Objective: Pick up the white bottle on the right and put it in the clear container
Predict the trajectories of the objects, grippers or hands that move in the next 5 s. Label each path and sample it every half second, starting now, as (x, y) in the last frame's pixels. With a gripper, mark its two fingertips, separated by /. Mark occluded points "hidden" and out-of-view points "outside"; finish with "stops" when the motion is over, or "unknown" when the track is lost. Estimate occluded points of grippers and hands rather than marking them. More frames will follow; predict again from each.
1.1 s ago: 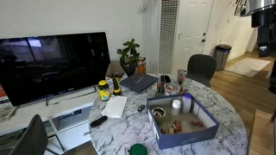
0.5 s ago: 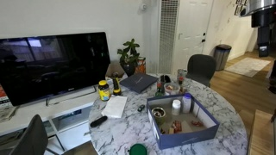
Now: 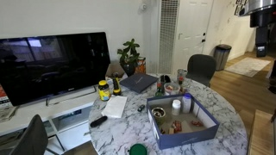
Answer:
white bottle with purple cap: (187, 103) (187, 103) (187, 103) (187, 103) (187, 103) (187, 103) (187, 103) (187, 103) (187, 103) (187, 101) (187, 90)
gripper: (262, 55)/(260, 58) (234, 66)/(228, 70) (231, 67)/(225, 71) (231, 67)/(225, 71) (211, 74)/(202, 76) (203, 87)/(191, 90) (201, 89)/(188, 92) (194, 93)/(180, 92) (192, 99)/(181, 97) (191, 100)/(184, 99) (192, 87)/(185, 87)

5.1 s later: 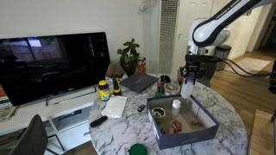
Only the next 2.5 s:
white bottle with purple cap: (187, 88) (197, 68) (191, 70) (188, 74) (187, 76) (187, 78)
gripper: (194, 84)/(187, 84) (204, 63)/(197, 62) (196, 68)/(190, 67) (192, 72)/(187, 70) (190, 75)/(185, 74) (192, 77)/(187, 76)

